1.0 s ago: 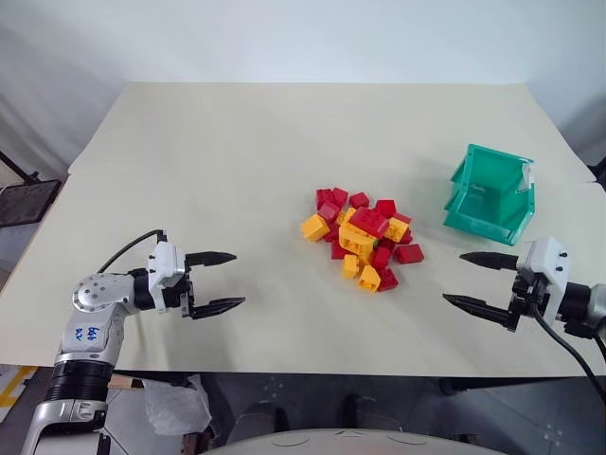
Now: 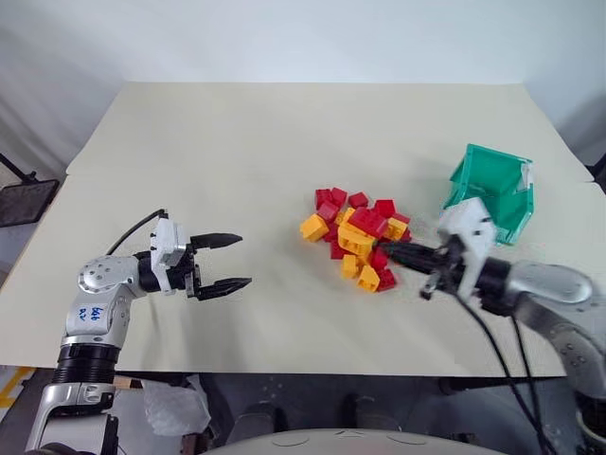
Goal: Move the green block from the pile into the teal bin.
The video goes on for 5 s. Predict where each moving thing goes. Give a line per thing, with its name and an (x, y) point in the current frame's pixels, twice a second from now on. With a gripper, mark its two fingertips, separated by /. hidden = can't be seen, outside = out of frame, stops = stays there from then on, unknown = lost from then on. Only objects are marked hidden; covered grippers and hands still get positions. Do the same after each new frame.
green block: hidden hidden hidden (381, 214) (378, 210) (375, 211) (373, 213) (374, 215) (366, 202) (455, 148) (480, 163)
long red block: (368, 222) hidden (412, 185) hidden hidden hidden (411, 170) (411, 170) hidden (418, 172) (414, 171)
curved yellow block: (356, 239) (352, 238) (375, 223) (374, 225) (370, 224) (369, 227) (369, 233) stops
small red block: (385, 209) (383, 208) (395, 178) (394, 169) (389, 167) hidden hidden (387, 166) hidden (392, 167) (388, 165)
yellow stepped block: (347, 218) (344, 217) (354, 209) (354, 209) (350, 208) stops
small yellow block: (396, 229) (393, 227) hidden (410, 225) (406, 222) (405, 221) (403, 221) stops
left gripper: (242, 238)/(252, 280) (257, 230)/(264, 277) (255, 233)/(264, 279) (258, 230)/(268, 276) (259, 228)/(271, 274) (260, 228)/(272, 274) (260, 224)/(273, 270) (260, 211)/(276, 255) (267, 206)/(285, 251) (303, 188)/(323, 232) (326, 182)/(345, 223)
right gripper: (378, 245)/(380, 248) (322, 246)/(324, 249) (365, 214)/(366, 218) (369, 193)/(371, 197) (384, 196)/(381, 215) (376, 196)/(371, 218) (373, 202)/(370, 224) (372, 205)/(372, 228) (371, 193)/(365, 216) (455, 140)/(447, 167) (469, 152)/(456, 184)

